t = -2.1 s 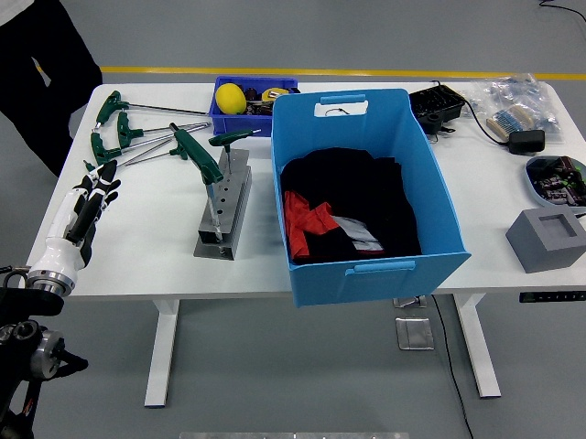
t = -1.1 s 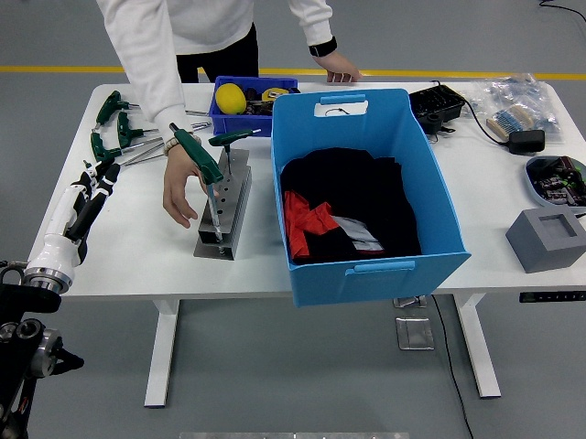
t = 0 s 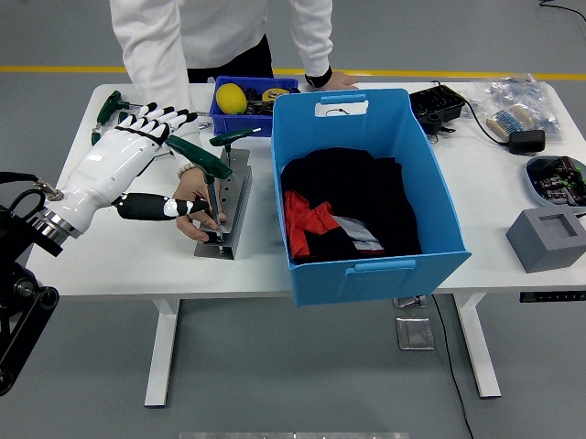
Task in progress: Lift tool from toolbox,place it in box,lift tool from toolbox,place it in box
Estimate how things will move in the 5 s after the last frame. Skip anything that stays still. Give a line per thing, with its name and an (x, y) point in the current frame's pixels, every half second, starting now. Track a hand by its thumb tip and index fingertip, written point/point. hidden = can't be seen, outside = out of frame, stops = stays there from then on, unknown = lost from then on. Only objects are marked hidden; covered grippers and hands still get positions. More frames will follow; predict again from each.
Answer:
large green T-handle hex key: (204, 175) (204, 175) (204, 175) (204, 175) (204, 175) (204, 175) (205, 175) (205, 174) (203, 172) (206, 165) (214, 146)
white and black robot hand: (208, 205)/(195, 115) (230, 195)/(242, 110) (232, 192)/(251, 125) (229, 194)/(244, 144) (226, 194)/(232, 151) (223, 198)/(223, 154) (220, 195)/(214, 152) (219, 191)/(207, 149) (221, 187)/(205, 145) (227, 177)/(209, 136) (233, 153)/(217, 114)
human hand (bead bracelet) on the left: (225, 219)/(217, 228) (225, 219)/(217, 228) (225, 219)/(217, 228) (225, 219)/(217, 228) (225, 219)/(217, 228) (225, 219)/(217, 228) (225, 219)/(217, 228) (225, 219)/(217, 227) (225, 217)/(215, 226) (227, 216)/(214, 228) (233, 210)/(215, 228)

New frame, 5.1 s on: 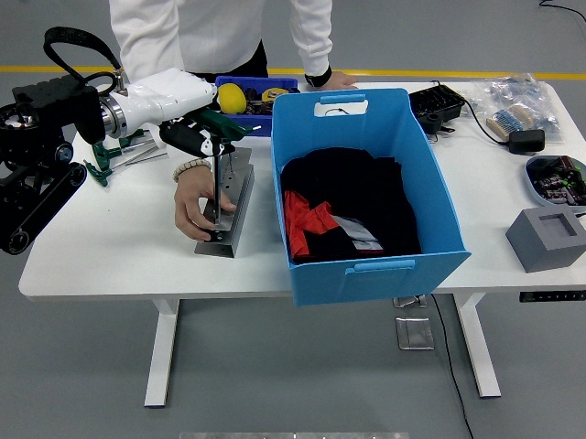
large green T-handle hex key: (216, 143) (227, 116) (292, 80) (360, 114) (364, 164) (312, 216) (288, 234) (286, 234) (305, 221) (344, 210) (360, 225)
white and black robot hand: (234, 148)/(219, 110) (247, 123)/(231, 80) (314, 84)/(295, 37) (379, 118)/(365, 70) (387, 161)/(381, 119) (377, 160)/(378, 123) (377, 159)/(383, 115) (331, 145)/(334, 100) (288, 138)/(288, 95) (274, 152)/(274, 113) (271, 169)/(274, 133)
human hand (bead bracelet) on the left: (234, 209)/(215, 228) (235, 211)/(218, 228) (220, 203)/(209, 217) (210, 169)/(202, 186) (233, 155)/(219, 168) (239, 171)/(230, 174) stops
human hand (black watch) on the right: (337, 90)/(357, 88) (337, 90)/(357, 88) (337, 90)/(357, 88) (337, 90)/(357, 88) (337, 90)/(357, 88) (337, 90)/(357, 88) (337, 90)/(357, 88) (330, 162)/(347, 176) (331, 207)/(343, 223) (345, 186)/(353, 191) (338, 199)/(339, 211)

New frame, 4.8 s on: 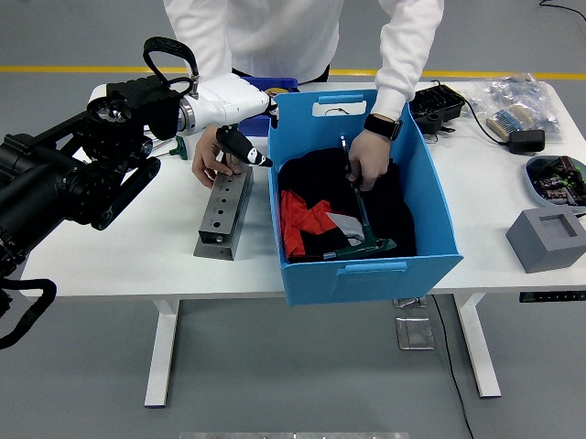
large green T-handle hex key: (360, 224) (362, 230) (369, 248) (368, 244) (363, 234) (362, 229) (358, 216) stops
small green T-handle hex key: (229, 146) (229, 146) (229, 146) (229, 147) (227, 149) (224, 154) (224, 159) (226, 162) stops
grey metal tool rack: (225, 205) (225, 205) (225, 205) (225, 205) (225, 207) (224, 212) (224, 218) stops
light blue plastic box: (356, 200) (357, 204) (362, 217) (361, 214) (359, 205) (357, 200) (353, 189) stops
white and black robot hand: (272, 164)/(275, 126) (270, 175)/(272, 141) (266, 177)/(268, 146) (258, 174)/(260, 144) (254, 174)/(254, 145) (249, 177)/(248, 148) (247, 179)/(246, 151) (244, 190)/(243, 162) (242, 192)/(239, 166) (238, 193)/(235, 167) (237, 195)/(233, 169)
human hand (bead bracelet) on the left: (239, 171)/(232, 174) (239, 171)/(232, 174) (239, 171)/(232, 174) (239, 171)/(232, 174) (238, 172)/(230, 176) (237, 177)/(228, 181) (240, 184)/(232, 187) stops
human hand (black watch) on the right: (350, 178)/(358, 185) (325, 224)/(320, 245) (315, 214)/(323, 243) (310, 90)/(324, 116) (333, 73)/(347, 86) (347, 68)/(360, 73) (304, 81)/(321, 94) (357, 79)/(374, 78) (348, 91)/(363, 85) stops

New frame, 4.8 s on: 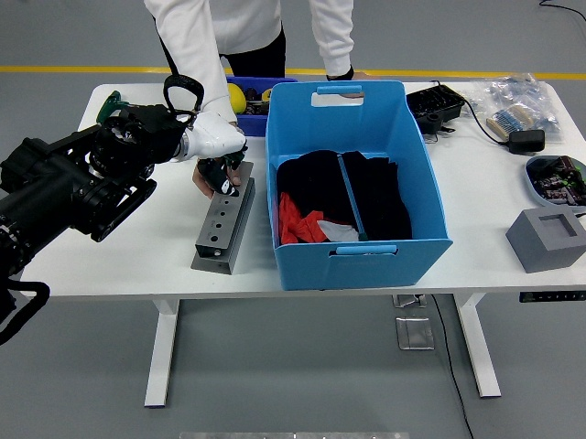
small green T-handle hex key: (225, 164) (222, 165) (221, 166) (221, 166) (223, 166) (224, 164) (225, 159) (229, 149) (242, 126) (284, 116) (334, 142)
white and black robot hand: (238, 194)/(234, 167) (236, 196)/(230, 171) (235, 197)/(227, 173) (237, 198)/(227, 171) (239, 196)/(227, 168) (239, 192)/(226, 166) (242, 188)/(227, 162) (243, 176)/(231, 150) (256, 151)/(244, 124) (302, 140)/(287, 112) (350, 166)/(339, 138)
human hand (bead bracelet) on the left: (239, 184)/(230, 187) (236, 186)/(225, 190) (233, 187)/(222, 192) (234, 185)/(218, 194) (237, 178)/(215, 195) (240, 169)/(220, 192) (240, 169)/(220, 192) (218, 134)/(198, 156) (175, 82)/(156, 98) (148, 52)/(132, 60) (145, 37)/(136, 40)
human hand (black watch) on the right: (348, 91)/(363, 85) (348, 91)/(363, 85) (348, 91)/(363, 85) (349, 89)/(366, 84) (349, 84)/(361, 89) (348, 81)/(341, 100) (346, 82)/(334, 100) (346, 82)/(333, 100) (345, 82)/(332, 99) (345, 82)/(333, 99) (349, 77)/(342, 95)

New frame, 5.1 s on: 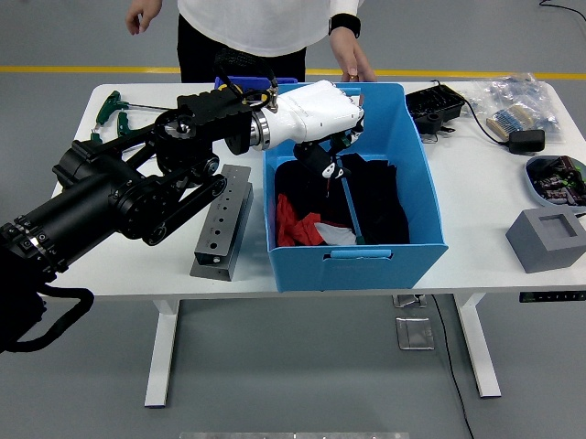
small green T-handle hex key: (336, 149) (352, 208) (375, 229) stops
white and black robot hand: (351, 174)/(342, 146) (339, 196)/(353, 155) (338, 178)/(352, 139) (274, 141)/(267, 114) (165, 173)/(156, 163) (142, 176)/(134, 168) (138, 165)/(130, 158) (136, 160)/(129, 152) (135, 161)/(127, 154) (147, 178)/(141, 170) (124, 175)/(118, 168)
human hand (black watch) on the right: (352, 75)/(346, 93) (249, 48)/(257, 49) (67, 42)/(74, 51) outside outside outside outside outside outside outside outside

